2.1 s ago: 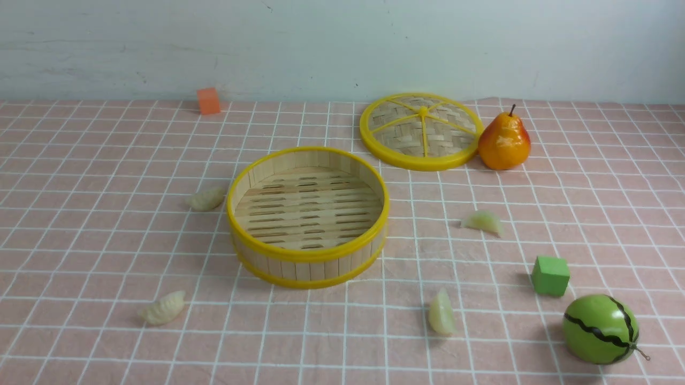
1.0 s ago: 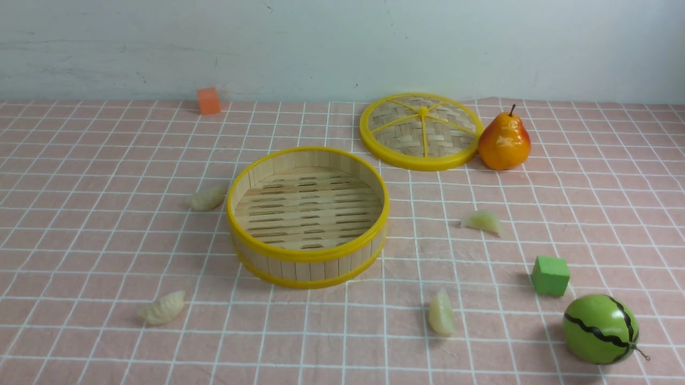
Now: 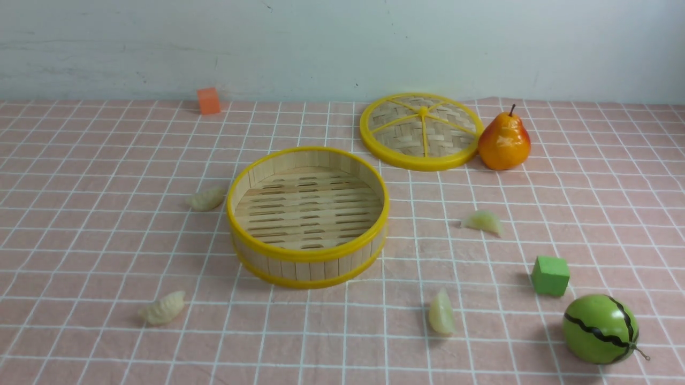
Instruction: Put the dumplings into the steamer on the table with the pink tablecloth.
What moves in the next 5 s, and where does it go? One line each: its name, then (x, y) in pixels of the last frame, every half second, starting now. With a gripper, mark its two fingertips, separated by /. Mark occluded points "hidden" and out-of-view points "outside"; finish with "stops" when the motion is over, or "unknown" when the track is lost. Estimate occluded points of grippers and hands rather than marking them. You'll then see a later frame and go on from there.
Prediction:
white pleated dumpling: (208, 198) (208, 198) (208, 198) (208, 198) (202, 189) (229, 182) (285, 193) (284, 196) (284, 198) hidden hidden
white pleated dumpling: (163, 308) (163, 308) (163, 308) (163, 308) (163, 308) (163, 308) (167, 300) (178, 280) (189, 259) (224, 248) (276, 244)
robot's left gripper: outside (6, 163)/(6, 163) (143, 137)/(162, 136) (193, 167)/(217, 184) (204, 202)/(217, 207) (231, 129)/(245, 127) (276, 190)/(303, 192) (165, 263)/(205, 273) (159, 304)/(187, 315) (271, 177)/(300, 183) (283, 243)/(307, 252)
robot's right gripper: outside (679, 323)/(681, 323) (585, 334)/(586, 333) (565, 347)/(567, 345) (559, 345)/(562, 344) (556, 342)/(559, 341) (550, 343)/(554, 342) (545, 350)/(549, 348) (537, 348)/(542, 345) stops

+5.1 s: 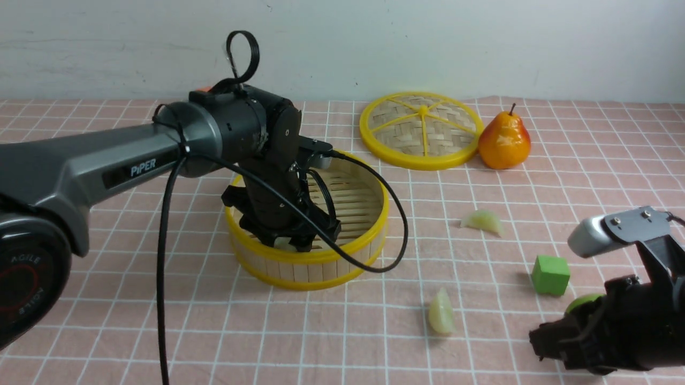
pale green dumpling: (483, 222) (483, 222) (481, 224) hidden hidden hidden hidden (334, 199) stops
pale green dumpling: (441, 313) (441, 313) (441, 313) (441, 313) (441, 313) (420, 275) (394, 226) (368, 178) (354, 199) (339, 221) (338, 222)
robot's left gripper: (278, 243)/(308, 254) (234, 157)/(262, 161) (20, 357)/(21, 357) outside outside outside outside outside outside stops
robot's right gripper: (533, 344)/(542, 340) (480, 218)/(510, 209) (467, 231)/(487, 216) (393, 143)/(404, 136) (329, 209)/(347, 192) (406, 242)/(443, 225) (430, 323)/(450, 312) (349, 176)/(366, 168) (323, 225)/(350, 207) (539, 10)/(543, 8) (626, 251)/(626, 251)

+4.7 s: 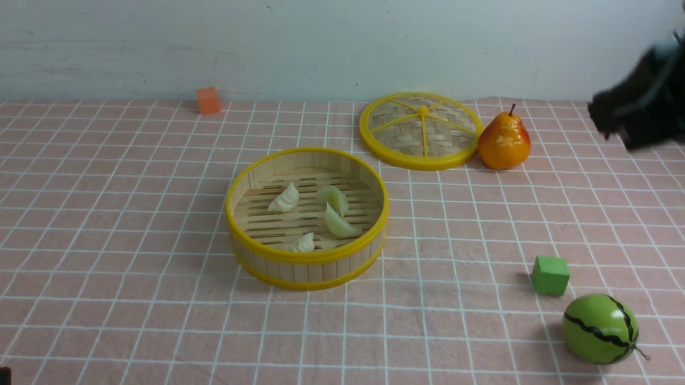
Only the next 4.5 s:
robot's right gripper: (597, 104)/(597, 104) (636, 358)/(636, 358) outside outside outside stops

